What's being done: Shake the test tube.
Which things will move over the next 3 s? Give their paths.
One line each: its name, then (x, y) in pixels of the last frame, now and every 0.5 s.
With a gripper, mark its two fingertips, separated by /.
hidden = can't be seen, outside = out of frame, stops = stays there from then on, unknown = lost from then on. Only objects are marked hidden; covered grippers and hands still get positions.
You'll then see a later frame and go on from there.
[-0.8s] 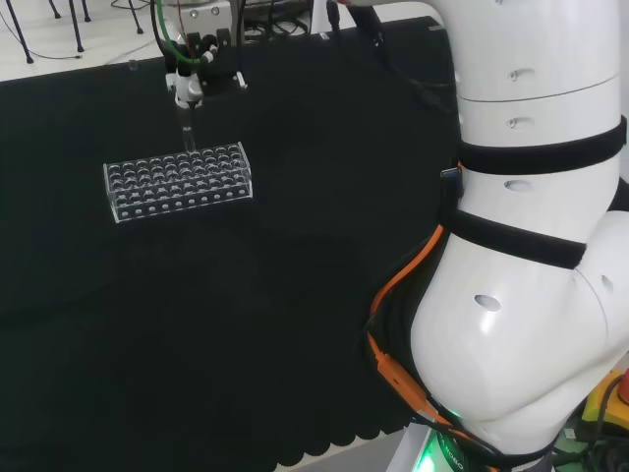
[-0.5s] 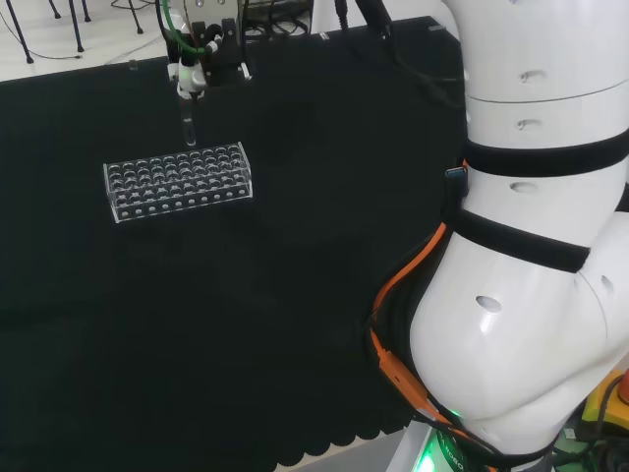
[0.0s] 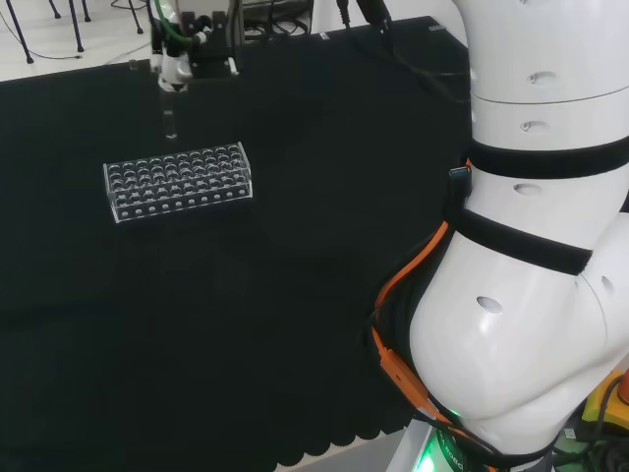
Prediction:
clear test tube: (168, 108) (115, 97) (156, 94) (198, 90) (202, 91) (182, 96) (161, 100)
robot gripper: (163, 85)/(171, 89) (113, 73)/(120, 79) (152, 71)/(160, 76) (192, 69)/(199, 74) (195, 70)/(203, 75) (174, 73)/(183, 78) (153, 77)/(162, 82)

